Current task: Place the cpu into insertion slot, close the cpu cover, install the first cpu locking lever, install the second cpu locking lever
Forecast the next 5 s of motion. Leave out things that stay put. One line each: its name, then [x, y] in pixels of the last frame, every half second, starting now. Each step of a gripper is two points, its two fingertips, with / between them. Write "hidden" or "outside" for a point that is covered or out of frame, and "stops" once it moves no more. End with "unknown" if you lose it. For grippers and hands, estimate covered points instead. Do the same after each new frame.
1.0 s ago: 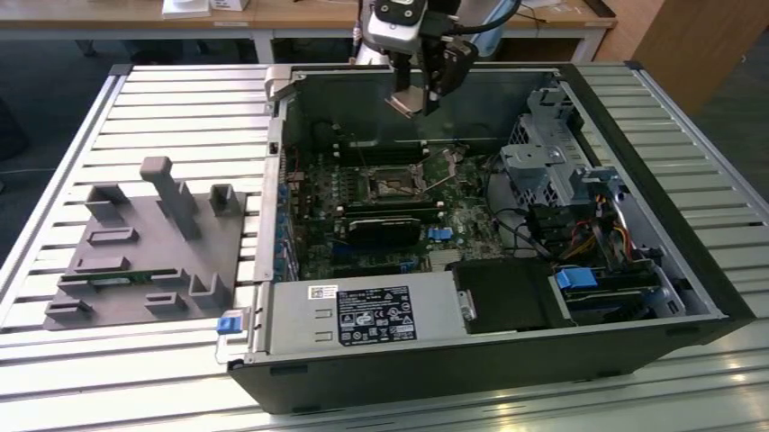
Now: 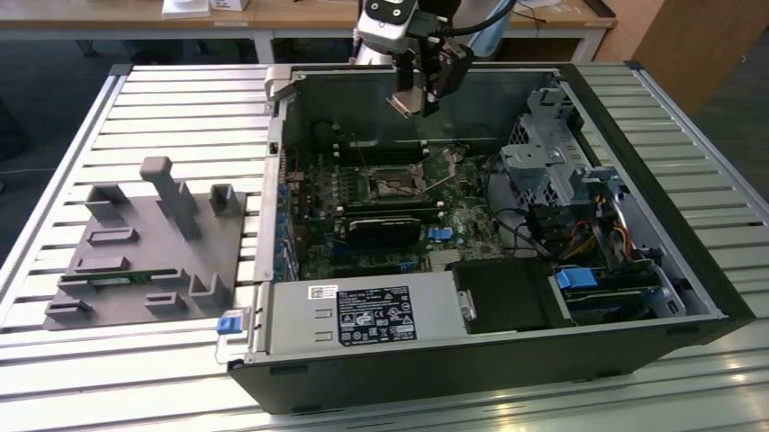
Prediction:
silver CPU chip: [407, 102] [408, 102] [408, 102] [408, 103] [408, 103] [408, 104] [408, 106] [408, 109] [408, 112] stops
gripper: [425, 123]/[404, 103] [424, 124]/[406, 103] [424, 125]/[407, 104] [423, 126]/[408, 104] [423, 127]/[409, 105] [422, 128]/[410, 106] [421, 130]/[410, 108] [421, 133]/[410, 110] [420, 136]/[410, 114] [419, 140]/[411, 118] [418, 143]/[411, 120]

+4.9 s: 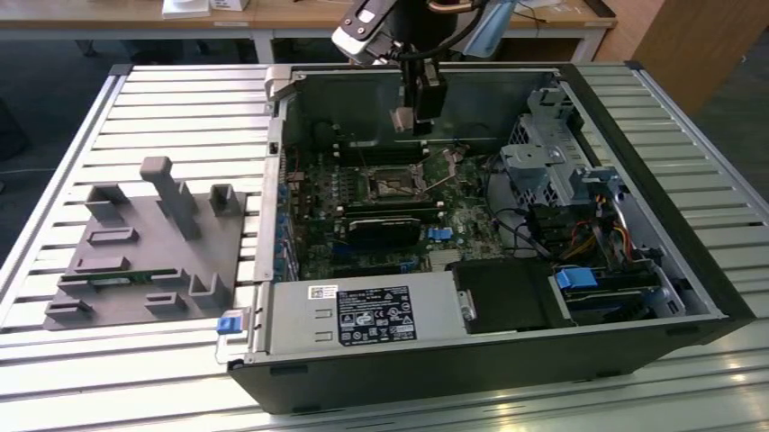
silver CPU chip: [408, 118] [408, 120] [408, 122] [407, 125] [407, 127] [407, 129] [406, 132] stops
gripper: [418, 142]/[411, 119] [418, 144]/[411, 121] [417, 146]/[411, 123] [417, 148]/[410, 125] [416, 150]/[410, 128] [416, 153]/[410, 130] [415, 155]/[409, 132] stops

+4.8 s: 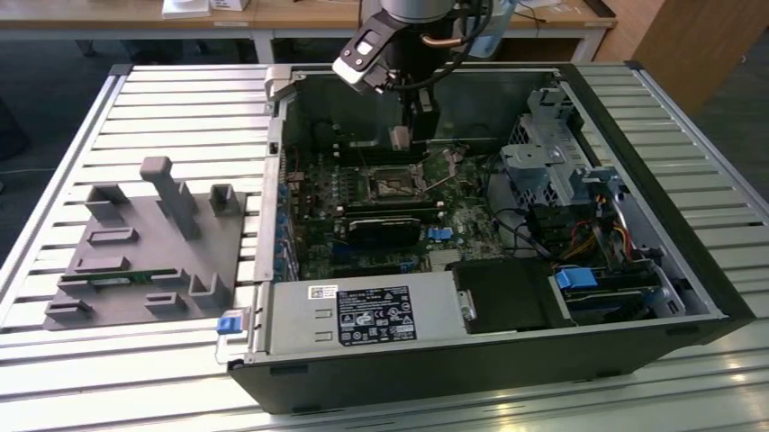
silver CPU chip: [405, 137] [404, 140] [404, 142] [403, 145] [402, 148] [402, 151] [401, 155] [400, 159] stops
gripper: [414, 159]/[409, 137] [414, 160]/[408, 138] [414, 162]/[408, 139] [413, 165]/[407, 143] [412, 169]/[406, 147] [411, 173]/[405, 151] [410, 177]/[405, 155] [410, 180]/[404, 158] stops

